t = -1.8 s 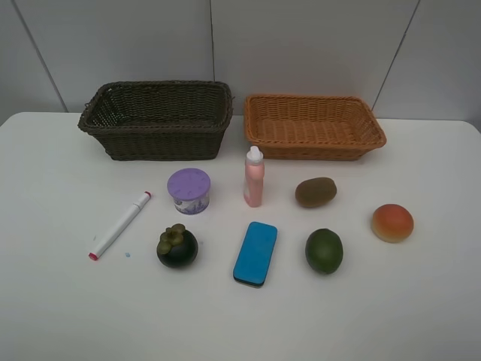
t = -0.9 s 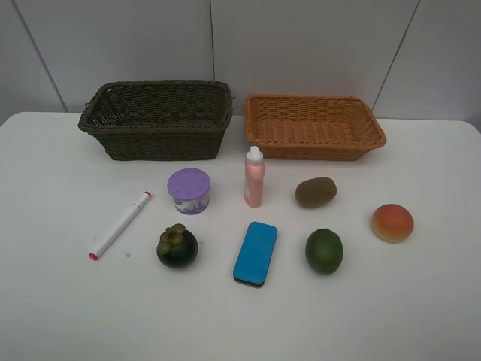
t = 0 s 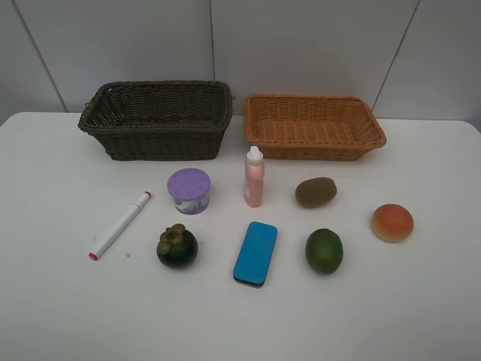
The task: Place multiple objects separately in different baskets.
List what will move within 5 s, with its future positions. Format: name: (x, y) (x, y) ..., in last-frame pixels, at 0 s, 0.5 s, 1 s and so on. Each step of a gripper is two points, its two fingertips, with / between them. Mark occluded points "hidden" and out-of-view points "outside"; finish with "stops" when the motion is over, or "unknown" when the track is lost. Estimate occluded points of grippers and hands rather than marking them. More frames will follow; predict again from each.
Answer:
black robot gripper: outside outside outside outside outside outside outside (407, 202)/(456, 205) (390, 216)/(442, 217) (381, 222)/(431, 222) (371, 225)/(420, 224)

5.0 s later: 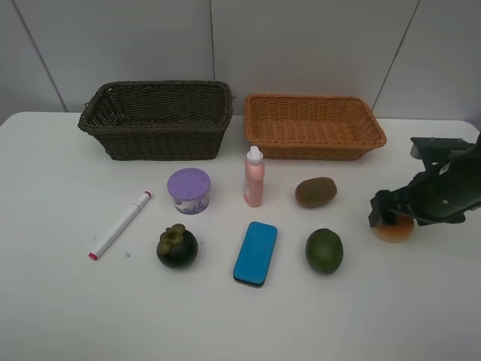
orange-red peach: (392, 223) (394, 223) (395, 224) (392, 215) (377, 185) (361, 154) (345, 124) (343, 125) (342, 130) (340, 134) (340, 135)
black robot gripper: (371, 225)/(420, 224) (369, 235)/(416, 234) (375, 234)/(414, 233) (372, 223)/(410, 223) (358, 192)/(394, 192) (344, 160)/(377, 161) (330, 128)/(361, 129) (328, 130)/(360, 130) (328, 134)/(360, 134) (327, 136)/(361, 136) (332, 122)/(366, 122)

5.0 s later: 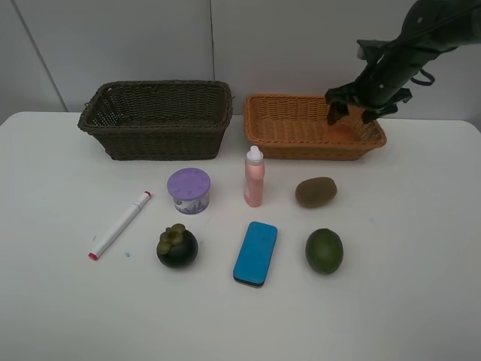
green lime: (324, 250) (324, 250) (324, 250) (324, 250) (324, 250) (324, 250) (321, 252) (320, 252) (319, 251) (316, 246) (319, 222)
black robot gripper: (330, 123)/(365, 123) (350, 108)/(388, 110) (337, 138)/(379, 136) (325, 174)/(369, 176) (313, 209)/(359, 215) (301, 244)/(349, 255) (294, 254)/(342, 265) (292, 257)/(339, 268) (292, 258)/(336, 269) (293, 257)/(332, 266) (295, 233)/(336, 240)

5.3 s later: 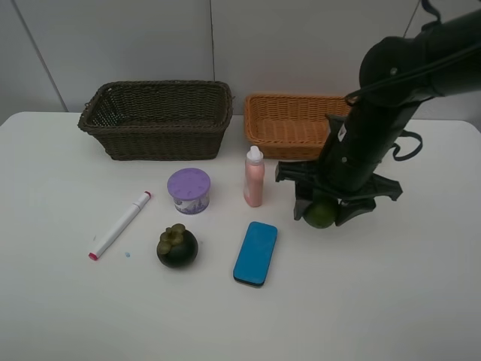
green lime: (320, 208) (342, 126) (343, 81) (340, 88) (337, 96) (334, 105) (327, 114) (317, 117) stops
black robot gripper: (297, 219)/(337, 225) (319, 135)/(358, 140) (323, 90)/(358, 92) (324, 96)/(354, 97) (322, 104)/(351, 105) (319, 112)/(348, 113) (315, 117)/(353, 118) (315, 116)/(355, 118) (329, 91)/(373, 86) (331, 123)/(363, 100) (340, 185)/(354, 151)

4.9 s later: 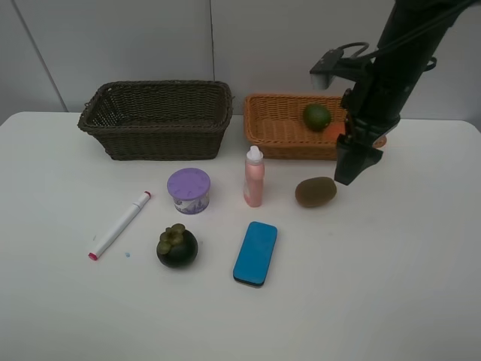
brown kiwi: (316, 192) (316, 192) (316, 192) (316, 192) (316, 192) (316, 192) (317, 194) (319, 182) (320, 139) (323, 82) (319, 57)
black robot gripper: (341, 183)/(358, 150) (336, 191)/(339, 154) (329, 199)/(322, 159) (321, 207)/(312, 168) (319, 211)/(310, 173) (318, 212)/(310, 177) (319, 210)/(312, 180) (320, 197)/(316, 168) (317, 152)/(324, 127) (308, 86)/(333, 75) (302, 57)/(335, 55)

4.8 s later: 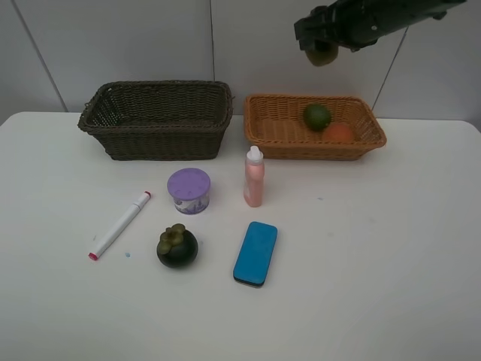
brown kiwi: (321, 49) (314, 73) (307, 124) (307, 123) (295, 119) (281, 114) (272, 117) (268, 119) (268, 119) hidden hidden
black robot gripper: (304, 49)/(337, 47) (299, 73)/(330, 72) (291, 123)/(319, 129) (290, 123)/(320, 129) (287, 123)/(322, 128) (284, 123)/(323, 126) (284, 106)/(324, 107) (280, 96)/(323, 95) (248, 117)/(296, 116) (236, 150)/(284, 144) (231, 173)/(278, 164)

